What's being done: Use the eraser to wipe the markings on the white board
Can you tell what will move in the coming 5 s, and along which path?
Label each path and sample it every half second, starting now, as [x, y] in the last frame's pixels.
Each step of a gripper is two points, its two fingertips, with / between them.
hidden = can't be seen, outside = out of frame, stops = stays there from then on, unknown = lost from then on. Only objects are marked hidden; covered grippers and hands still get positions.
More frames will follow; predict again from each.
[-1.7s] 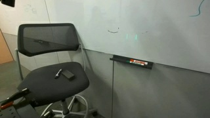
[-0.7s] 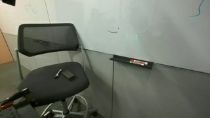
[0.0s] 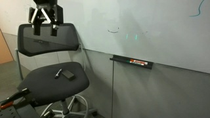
gripper: [54, 35]/[38, 35] [71, 50]/[56, 53] [83, 55]/[71, 59] [77, 64]/[67, 67] [72, 68]/[63, 72] [74, 70]/[65, 74] [74, 69]/[66, 73] [72, 74]/[63, 78] [70, 74]/[61, 78] [70, 73]/[61, 78] [68, 74]/[62, 77]

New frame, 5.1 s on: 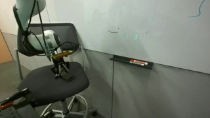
black whiteboard eraser: [67, 76] [71, 67] [75, 57] [80, 48] [87, 36] [91, 28] [98, 29] [108, 31] [113, 34] [111, 34] [109, 34]
gripper: [67, 74]/[61, 77] [70, 68]/[64, 71] [76, 55]/[69, 59] [83, 44]/[77, 49] [88, 32]/[84, 38] [89, 22]/[87, 29] [96, 23]/[94, 29] [108, 28]/[105, 34] [113, 30]/[109, 35] [109, 30]/[106, 36] [107, 30]/[104, 36]

